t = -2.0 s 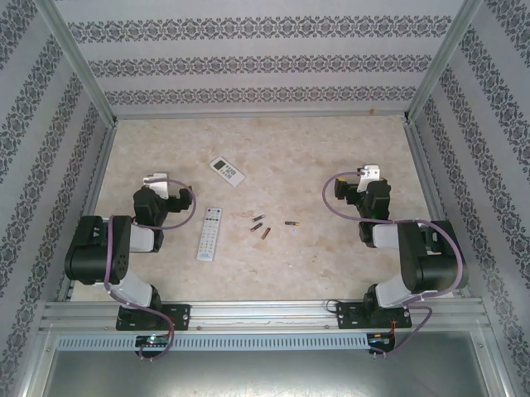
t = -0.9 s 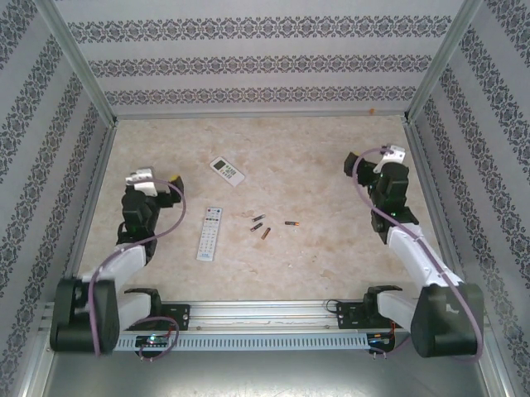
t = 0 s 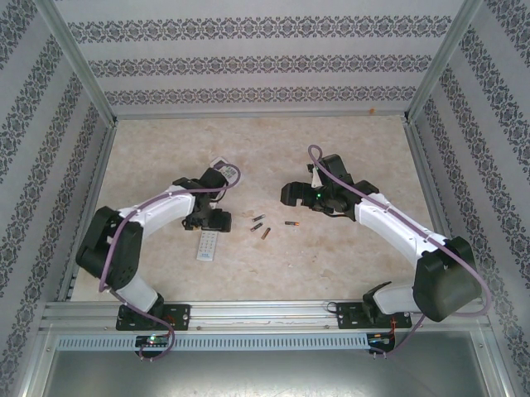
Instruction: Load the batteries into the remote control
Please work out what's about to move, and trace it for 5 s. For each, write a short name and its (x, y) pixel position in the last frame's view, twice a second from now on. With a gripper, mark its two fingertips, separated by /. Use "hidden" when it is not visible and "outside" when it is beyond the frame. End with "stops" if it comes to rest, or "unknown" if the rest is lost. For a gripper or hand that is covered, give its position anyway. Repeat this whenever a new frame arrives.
long white remote control: (210, 234) (212, 233) (239, 151) (245, 117) (246, 118) (255, 131) (251, 139) (252, 142) (250, 143) (252, 147) (255, 151)
white battery cover: hidden hidden hidden hidden hidden (264, 149) (259, 155) (260, 157) (258, 160) (258, 163) (258, 167)
robot's left gripper: (202, 227)/(226, 228) (210, 232)/(222, 233) (240, 141)/(244, 137) (249, 117)/(246, 113) (250, 116)/(246, 112) (231, 124)/(234, 115) (250, 135)/(252, 132) (251, 134)/(253, 134) (251, 134)/(253, 136) (253, 137)/(255, 139) (256, 145)/(258, 148)
robot's right gripper: (283, 195)/(307, 200) (283, 195)/(308, 200) (269, 154)/(284, 161) (255, 136)/(260, 143) (240, 135)/(242, 138) (254, 152)/(265, 145) (246, 161)/(257, 153) (248, 161)/(272, 153) (259, 160)/(270, 174) (257, 153)/(266, 167) (258, 159)/(270, 176)

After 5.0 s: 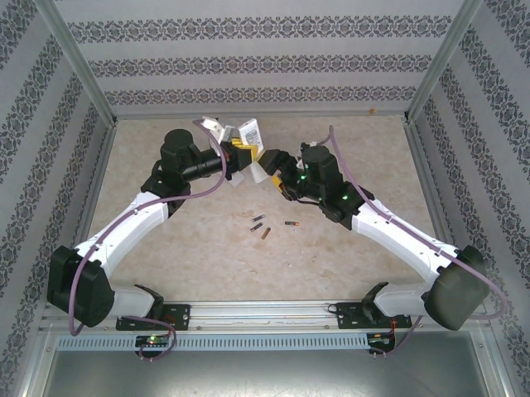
long white remote control: (255, 151) (260, 163) (261, 161) (260, 156) (258, 149) (258, 141) (260, 147) (263, 152) (271, 149) (279, 145) (294, 133)
white battery cover: (258, 167) (261, 178) (263, 176) (263, 171) (261, 164) (262, 158) (263, 164) (263, 178) (255, 226) (250, 276) (250, 276)
robot's left gripper: (256, 145)/(259, 148) (263, 159)/(265, 162) (263, 156)/(265, 159) (262, 151)/(265, 154) (260, 144)/(263, 147) (259, 136)/(262, 139) (261, 140)/(263, 143) (266, 149)/(268, 153) (273, 144)/(276, 148) (281, 143)/(283, 146) (260, 131)/(279, 146)
robot's right gripper: (258, 159)/(270, 176) (273, 178)/(286, 195) (274, 169)/(293, 174) (265, 166)/(275, 181) (263, 159)/(272, 178) (262, 151)/(268, 171) (264, 155)/(270, 175) (268, 165)/(277, 186) (298, 179)/(314, 193) (269, 167)/(286, 151) (281, 152)/(291, 148)

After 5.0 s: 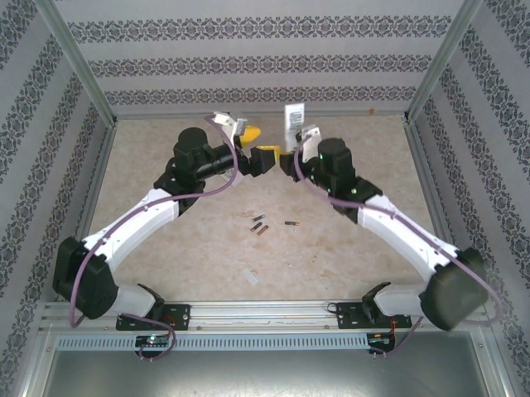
long white remote control: (294, 133) (293, 181) (293, 185) (292, 188) stops
black and orange battery: (291, 223) (291, 223) (291, 223) (291, 223) (291, 223) hidden hidden hidden hidden (298, 197) (294, 199)
robot's left gripper: (261, 131)/(279, 147) (226, 153)/(251, 161) (225, 156)/(250, 163) (225, 156)/(250, 163) (223, 158)/(247, 171) (224, 157)/(248, 171) (225, 158)/(249, 172) (225, 156)/(249, 170) (225, 157)/(249, 170) (229, 161)/(252, 172) (233, 164)/(255, 175)
robot's right gripper: (280, 152)/(290, 148) (283, 188)/(295, 187) (282, 197)/(298, 196) (282, 189)/(300, 187) (279, 218)/(292, 210) (283, 226)/(292, 218) (286, 225)/(289, 223) (284, 229)/(290, 223) (285, 201)/(288, 200) (295, 193)/(298, 193) (288, 197)/(292, 197)

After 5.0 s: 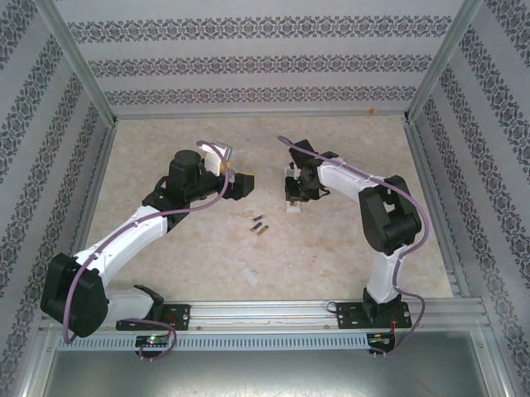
robot's right gripper: (288, 197)/(292, 197) (289, 199)/(294, 199) (291, 199)/(294, 199) (291, 202)/(298, 202) (292, 197)/(297, 197) (292, 201)/(295, 201) (292, 201)/(295, 201) (293, 199)/(294, 199) (290, 192)/(295, 192) (272, 200)/(282, 199) (254, 225)/(263, 216)

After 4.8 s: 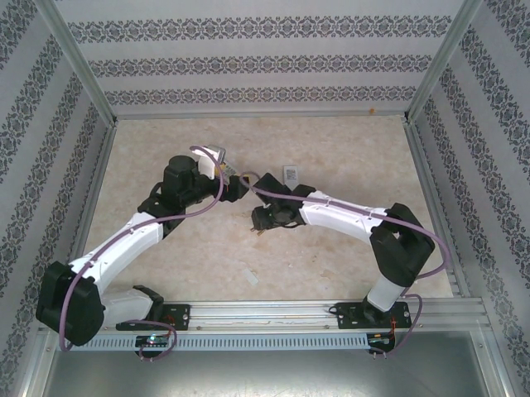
black and orange battery: (263, 230) hidden hidden hidden hidden hidden hidden hidden (292, 199) stops
robot's left gripper: (226, 165)/(249, 175) (216, 170)/(241, 182) (211, 170)/(236, 183) (210, 171)/(236, 183) (210, 171)/(236, 183) (216, 173)/(240, 185) stops
robot's right gripper: (255, 220)/(268, 218) (263, 238)/(263, 224) (258, 236)/(255, 225) (259, 236)/(256, 229) (259, 235)/(257, 231) (273, 186)/(274, 185) (287, 194)/(288, 194) (288, 193)/(289, 193) (285, 192)/(290, 192) (288, 177)/(292, 178) (288, 184)/(292, 184)

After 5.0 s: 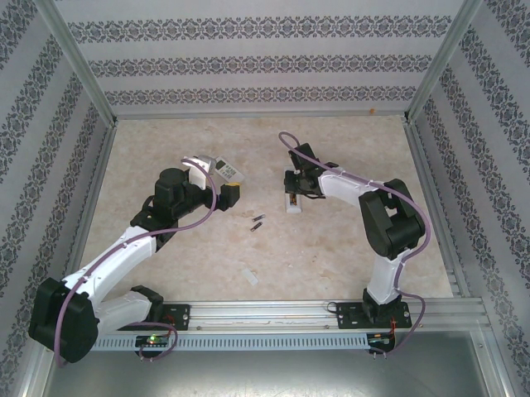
robot's left gripper: (215, 172)/(240, 183) (215, 172)/(239, 183) (216, 172)/(240, 183) (217, 173)/(240, 183) (217, 172)/(240, 183) (217, 173)/(241, 183) (217, 173)/(241, 183) (216, 172)/(240, 183) (203, 171)/(228, 175) (179, 180)/(199, 170) (181, 184)/(200, 174)
robot's right gripper: (288, 184)/(292, 184) (287, 188)/(290, 188) (288, 192)/(290, 192) (292, 183)/(295, 183) (288, 198)/(289, 198) (288, 194)/(289, 194) (289, 197)/(290, 198) (291, 198)/(293, 198) (260, 219)/(273, 217) (243, 293)/(262, 279) (246, 288)/(260, 277)

